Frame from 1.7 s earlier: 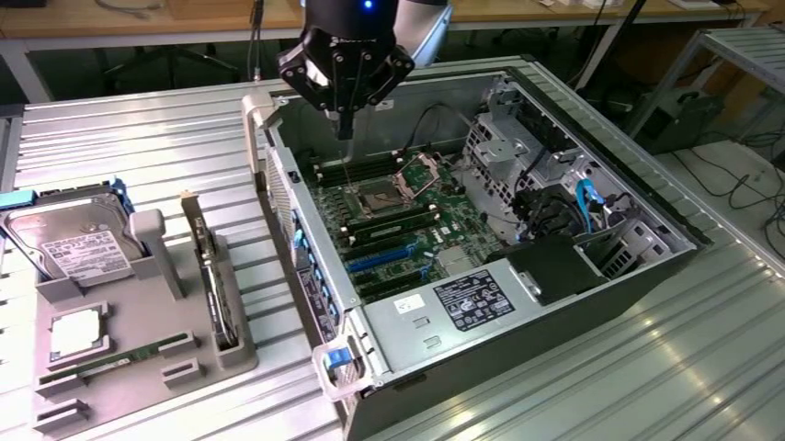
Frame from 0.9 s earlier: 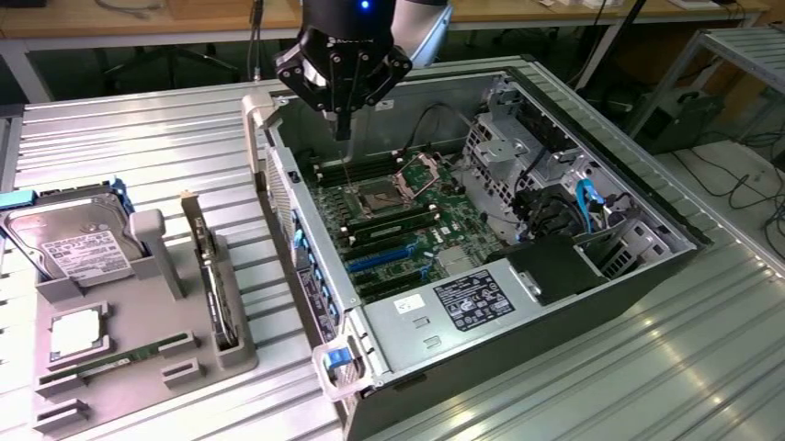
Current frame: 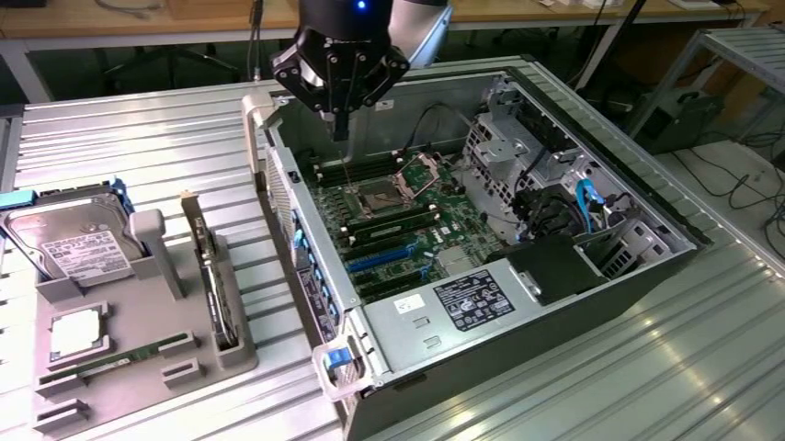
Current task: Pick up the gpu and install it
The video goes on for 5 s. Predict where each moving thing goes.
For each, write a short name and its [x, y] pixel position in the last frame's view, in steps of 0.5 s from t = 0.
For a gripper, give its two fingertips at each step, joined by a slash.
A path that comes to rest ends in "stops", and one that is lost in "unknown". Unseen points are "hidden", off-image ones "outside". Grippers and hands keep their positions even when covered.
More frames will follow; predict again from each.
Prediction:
gripper: [339, 136]/[338, 136] [337, 136]/[337, 137] [336, 137]/[336, 137] [335, 137]/[334, 137] [333, 137]/[333, 137] [332, 138]/[331, 138] [330, 138]/[330, 138] [328, 138]/[328, 138] stops

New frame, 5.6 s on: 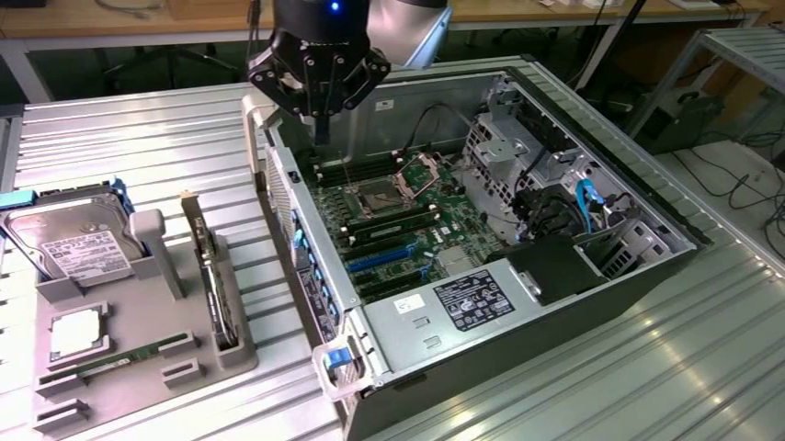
gripper: [321, 140]/[320, 140] [319, 140]/[318, 140] [317, 141]/[316, 141] [315, 142]/[315, 142] [315, 144]/[315, 144] [316, 148]/[315, 148] [314, 151]/[314, 151] [312, 154]/[311, 154] [310, 156]/[309, 156] stops

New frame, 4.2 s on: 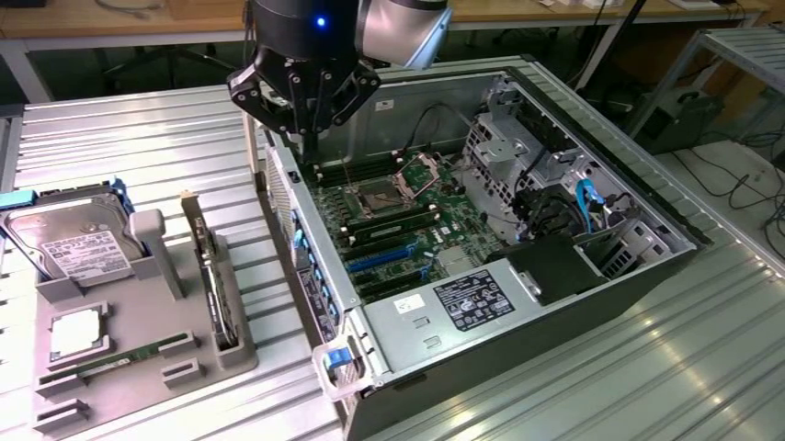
gripper: [309, 157]/[309, 157] [308, 158]/[307, 159] [306, 160]/[305, 160] [304, 162]/[303, 162] [301, 163]/[300, 163] [298, 165]/[298, 165] [296, 166]/[295, 166] [292, 168]/[291, 168] [289, 169]/[289, 169] stops

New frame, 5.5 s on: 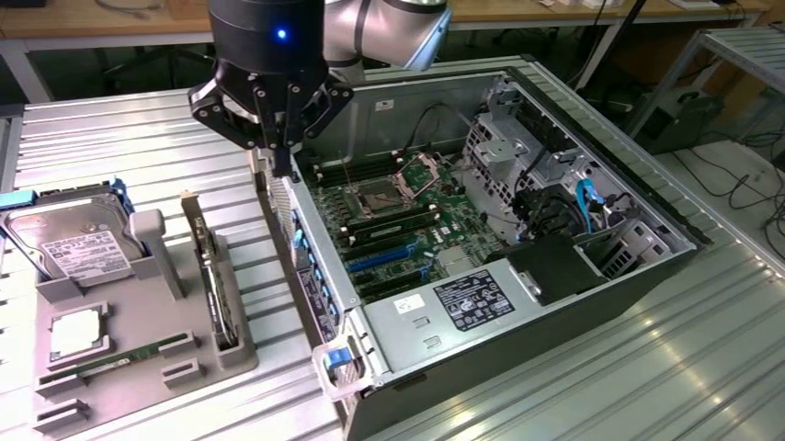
gripper: [283, 171]/[282, 171] [281, 172]/[280, 172] [278, 173]/[277, 173] [272, 175]/[271, 175] [266, 177]/[265, 178] [261, 180]/[260, 180] [257, 181]/[256, 181] [253, 183]/[252, 183] [249, 184]/[248, 184] [245, 186]/[244, 186] [239, 187]/[238, 188]

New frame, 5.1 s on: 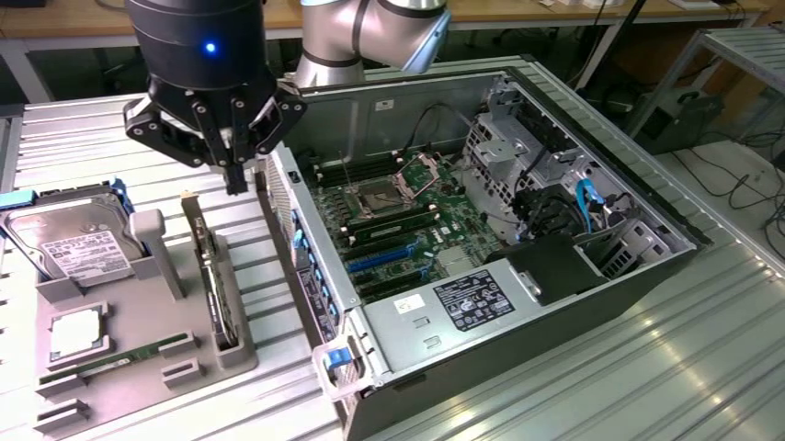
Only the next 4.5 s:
gripper: [237, 188]/[237, 188] [228, 190]/[227, 191] [221, 193]/[220, 193] [215, 194]/[214, 194] [210, 195]/[209, 196] [204, 197]/[203, 197] [196, 199]/[195, 199] stops

